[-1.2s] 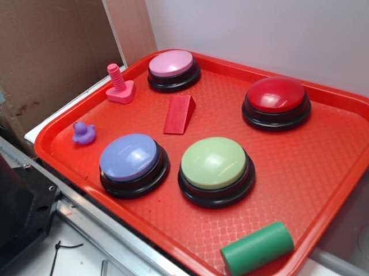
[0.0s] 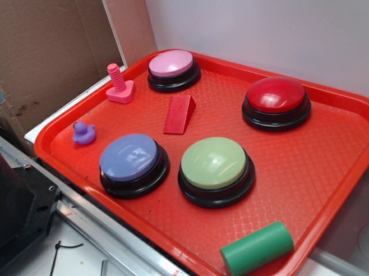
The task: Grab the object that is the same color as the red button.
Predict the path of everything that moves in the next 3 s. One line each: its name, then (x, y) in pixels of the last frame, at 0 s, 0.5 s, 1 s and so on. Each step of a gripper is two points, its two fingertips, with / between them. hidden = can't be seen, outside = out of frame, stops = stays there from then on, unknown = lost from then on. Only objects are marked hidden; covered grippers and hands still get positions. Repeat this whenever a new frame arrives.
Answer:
red wedge block: (179, 114) (179, 114) (179, 114) (179, 114) (172, 98) (163, 77) (153, 56)
robot's right gripper: outside outside (111, 24)/(159, 21) (145, 90)/(186, 95) (152, 108)/(189, 117) (162, 109)/(188, 116) (144, 53)/(172, 56)

